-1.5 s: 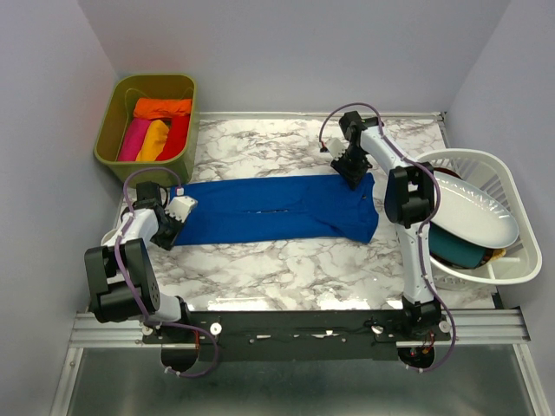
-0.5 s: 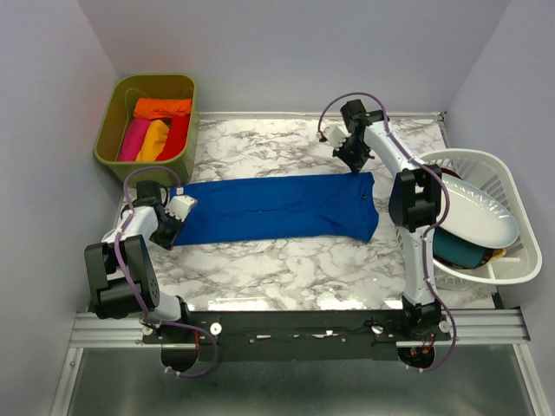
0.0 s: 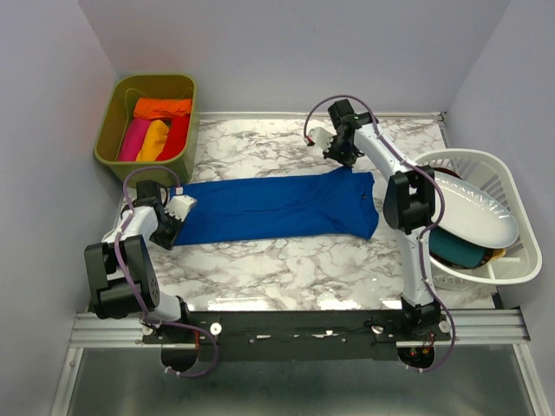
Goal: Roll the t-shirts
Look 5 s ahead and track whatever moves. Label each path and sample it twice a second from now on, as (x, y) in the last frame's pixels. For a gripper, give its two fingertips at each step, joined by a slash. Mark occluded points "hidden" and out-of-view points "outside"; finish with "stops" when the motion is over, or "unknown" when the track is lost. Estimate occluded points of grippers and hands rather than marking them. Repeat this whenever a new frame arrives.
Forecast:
robot's left gripper: (167, 245)/(171, 247) (166, 245)/(170, 247) (164, 244)/(168, 246) (162, 244)/(166, 246) (157, 244)/(161, 246) (143, 246)/(145, 249) (151, 246)/(154, 249) (162, 247)/(165, 250) (164, 248)/(167, 251) (166, 253)/(169, 256) (166, 254)/(170, 256)
robot's right gripper: (347, 166)/(347, 166) (336, 161)/(336, 159) (353, 196)/(360, 181) (362, 236)/(369, 224) (371, 233)/(371, 232) (378, 236)/(379, 231) (363, 189)/(366, 179) (330, 178)/(333, 171) (309, 181)/(311, 176) (306, 187)/(308, 183) (305, 187)/(306, 185)

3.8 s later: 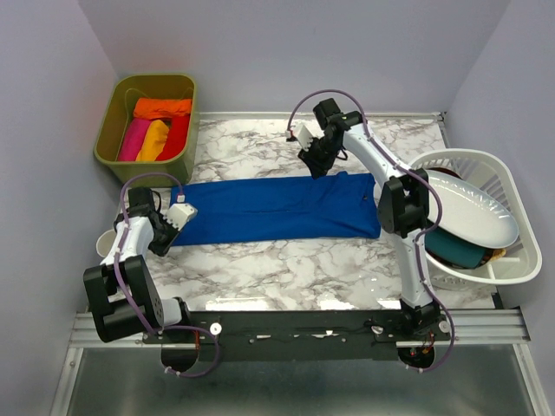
robot's right gripper: (313, 178)/(315, 172) (306, 188)/(308, 183) (306, 186)/(307, 184) (305, 187)/(305, 187) (293, 181)/(293, 181) (288, 181)/(292, 171) (295, 192)/(299, 184) (296, 191)/(300, 185) (299, 189)/(302, 183) (301, 187)/(306, 177) (303, 188)/(307, 179)

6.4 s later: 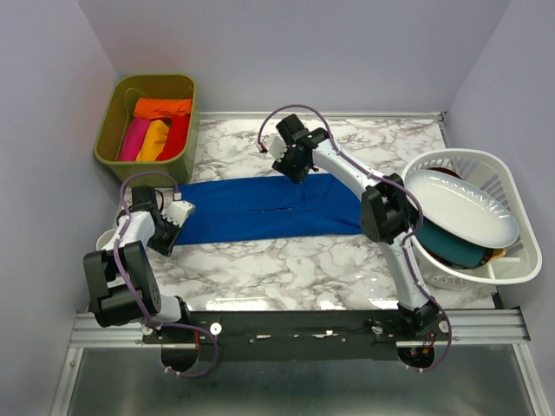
robot's left gripper: (167, 250)/(171, 252) (167, 250)/(171, 252) (167, 250)/(170, 252) (167, 250)/(170, 252) (167, 250)/(170, 252) (167, 250)/(170, 252) (165, 247)/(169, 249) (169, 242)/(169, 242) (169, 242)/(169, 242) (152, 254)/(152, 254) (159, 254)/(160, 256)
robot's right gripper: (295, 181)/(300, 173) (302, 182)/(306, 175) (303, 190)/(307, 183) (305, 186)/(305, 186) (302, 181)/(302, 181) (297, 172)/(298, 170) (310, 182)/(316, 171) (353, 219)/(357, 209) (369, 224)/(373, 214) (380, 223)/(381, 220) (377, 223)/(379, 215)

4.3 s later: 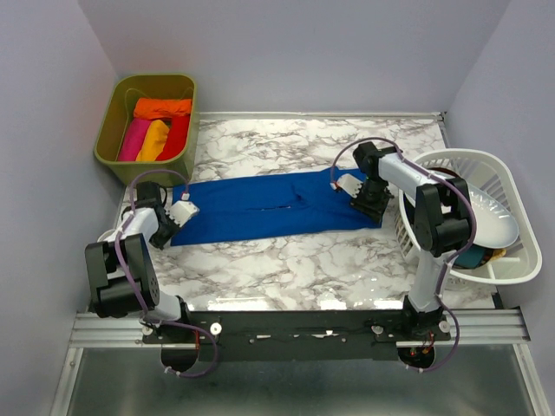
blue t-shirt: (277, 205) (278, 206) (280, 206) (281, 207) (283, 207) (285, 208) (286, 208) (288, 209) (290, 209) stops
robot's left gripper: (160, 247)/(160, 247) (152, 260)/(152, 260) (165, 238)/(167, 239) (178, 242)/(178, 242) (176, 247)/(176, 247) (171, 269)/(171, 269) (182, 255)/(182, 255) (182, 259)/(182, 259) (185, 244)/(185, 244) (197, 247)/(197, 247) (214, 252)/(214, 252)
robot's right gripper: (377, 223)/(381, 214) (380, 221)/(380, 221) (376, 224)/(379, 216) (377, 226)/(377, 226) (385, 227)/(385, 227) (375, 192)/(377, 185) (345, 201)/(345, 200) (337, 191)/(337, 191) (319, 151)/(320, 149) (325, 170)/(325, 170) (323, 160)/(323, 160)

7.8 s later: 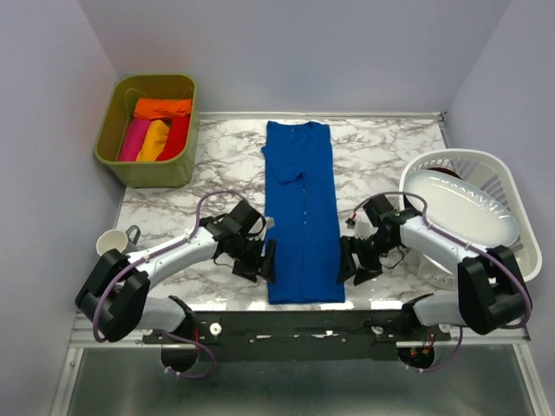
blue t-shirt: (302, 213) (302, 213) (302, 213) (302, 213) (302, 213) (302, 212) (301, 211) (300, 210) (299, 203) (299, 197) (297, 194)
robot's left gripper: (257, 280)/(275, 281) (264, 295)/(277, 292) (268, 295)/(277, 293) (269, 297)/(275, 296) (271, 297)/(271, 297) (273, 286)/(273, 286) (268, 287)/(268, 287) (266, 286)/(266, 286) (264, 268)/(264, 268) (263, 248)/(263, 248) (257, 244)/(259, 243)
robot's right gripper: (337, 279)/(353, 281) (336, 293)/(351, 298) (334, 295)/(348, 301) (334, 298)/(345, 303) (340, 300)/(343, 301) (342, 288)/(342, 288) (342, 292)/(342, 292) (338, 292)/(338, 292) (337, 273)/(337, 273) (334, 258)/(334, 258) (331, 248)/(331, 248)

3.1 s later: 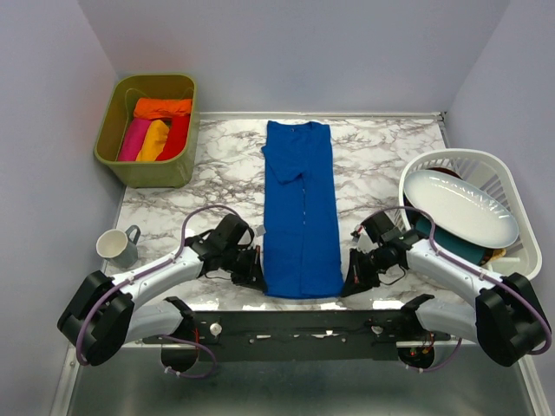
blue t-shirt: (301, 211) (300, 209) (299, 201) (298, 196) (297, 194) stops
robot's left gripper: (267, 288)/(267, 288) (266, 284)/(266, 284) (265, 266)/(265, 266) (263, 249)/(263, 249) (256, 243)/(259, 242) (252, 224)/(262, 232) (270, 250)/(270, 268) (273, 261)/(273, 261) (277, 251)/(277, 251) (270, 249)/(270, 249) (270, 251)/(270, 251)
robot's right gripper: (342, 293)/(342, 293) (338, 290)/(338, 290) (337, 272)/(337, 272) (334, 258)/(334, 258) (331, 247)/(332, 248) (335, 208)/(341, 205) (337, 228)/(343, 217) (344, 235)/(350, 222) (323, 273)/(322, 252) (309, 272)/(308, 251) (305, 268)/(305, 246)

